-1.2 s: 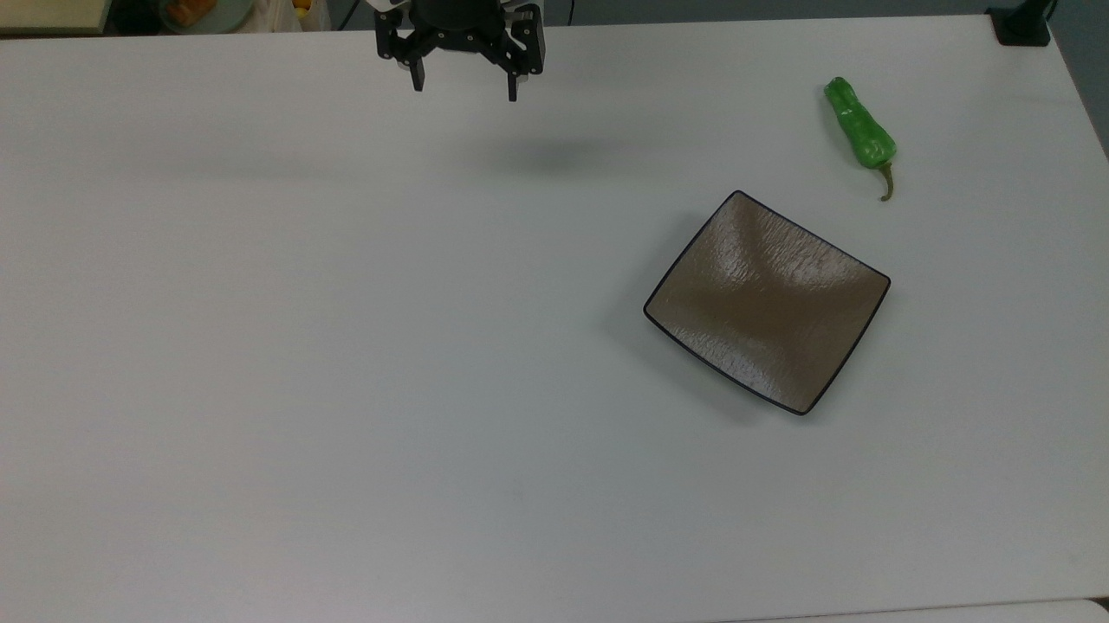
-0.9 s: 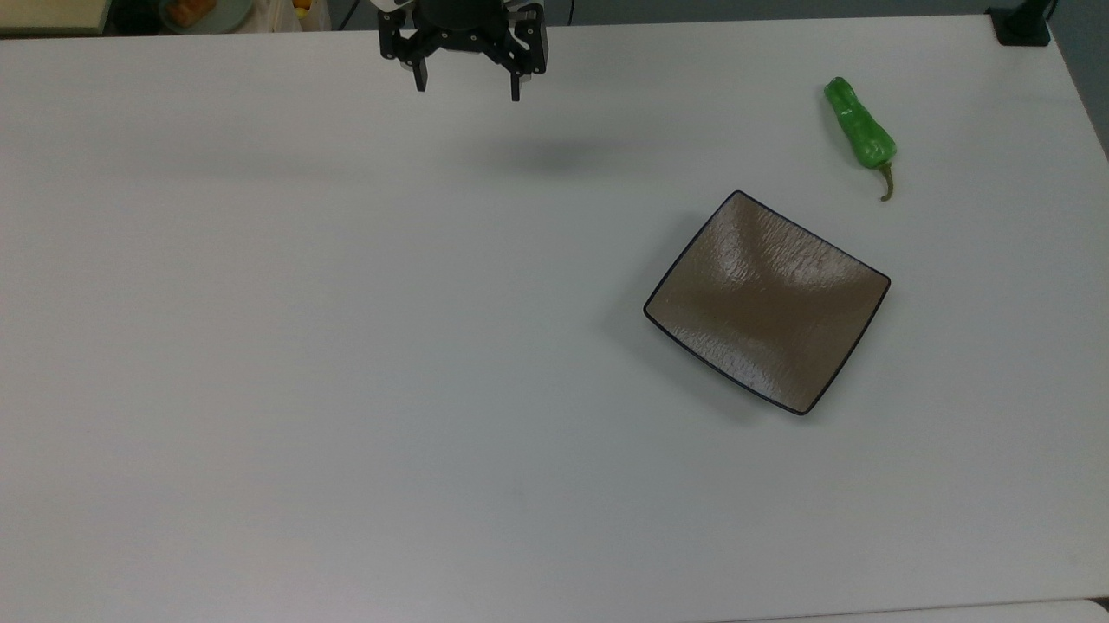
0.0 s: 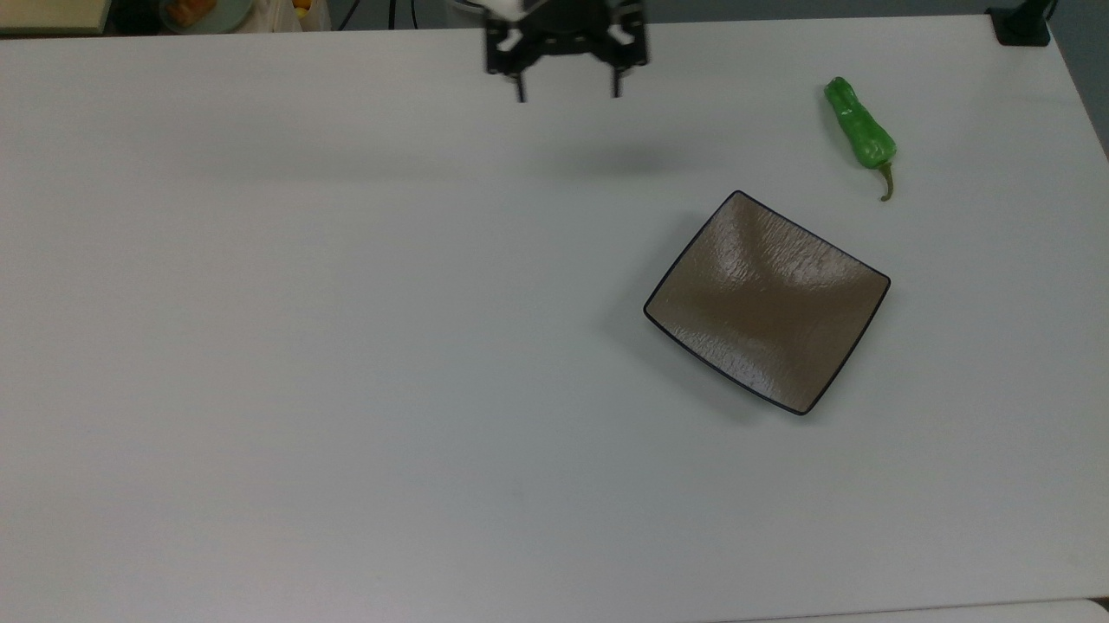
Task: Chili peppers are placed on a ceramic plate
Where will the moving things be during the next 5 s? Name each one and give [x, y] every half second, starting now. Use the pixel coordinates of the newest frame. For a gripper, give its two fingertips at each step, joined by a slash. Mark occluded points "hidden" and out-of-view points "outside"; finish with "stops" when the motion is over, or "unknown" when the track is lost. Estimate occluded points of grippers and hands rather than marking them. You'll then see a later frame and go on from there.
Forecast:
green chili pepper: [863, 128] [863, 128] [863, 128] [863, 128] [863, 128] [863, 128] [865, 127] [864, 123] [846, 119] [811, 150] [800, 211]
gripper: [531, 97]/[616, 93] [699, 71]/[779, 48] [794, 82]/[864, 53] [819, 92]/[883, 59] [839, 110]/[901, 80] [836, 132]/[893, 109] [852, 130]/[875, 122] [857, 130]/[879, 121] [830, 114]/[852, 101] [791, 159]/[815, 147] [777, 219]/[803, 209]

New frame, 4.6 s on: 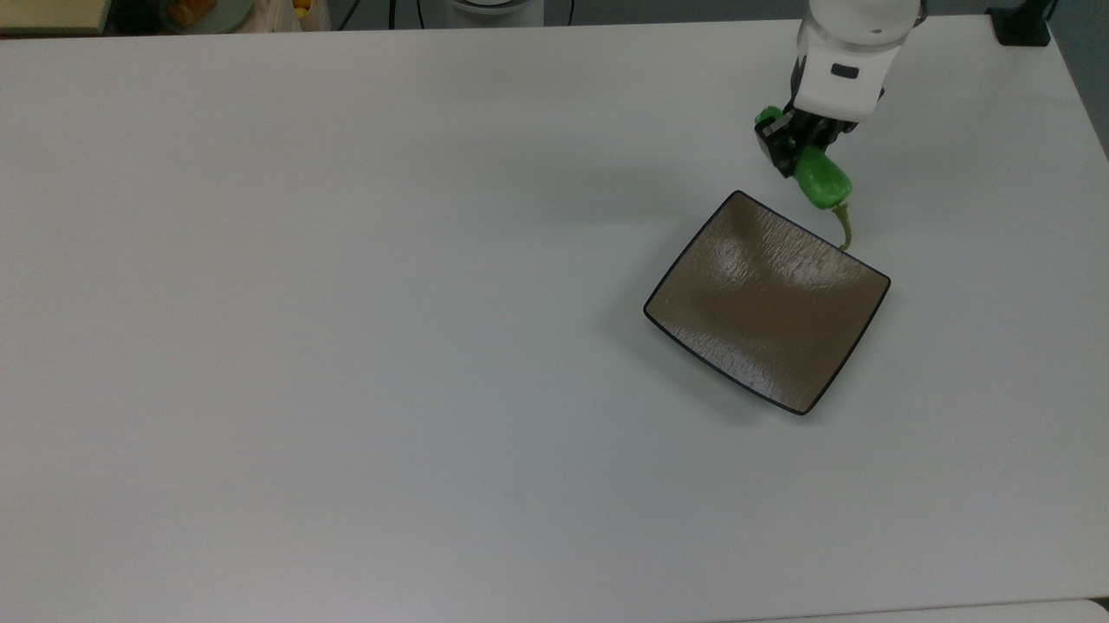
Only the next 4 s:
green chili pepper: [807, 163] [798, 224] [784, 269] [781, 285] stops
gripper: [787, 172]/[811, 160] [778, 234]/[805, 225] [773, 263]/[821, 250] [761, 263]/[838, 243] [658, 200]/[733, 186] [516, 134]/[598, 137] [441, 71]/[527, 82] [409, 72]/[493, 86] [408, 82]/[491, 95]

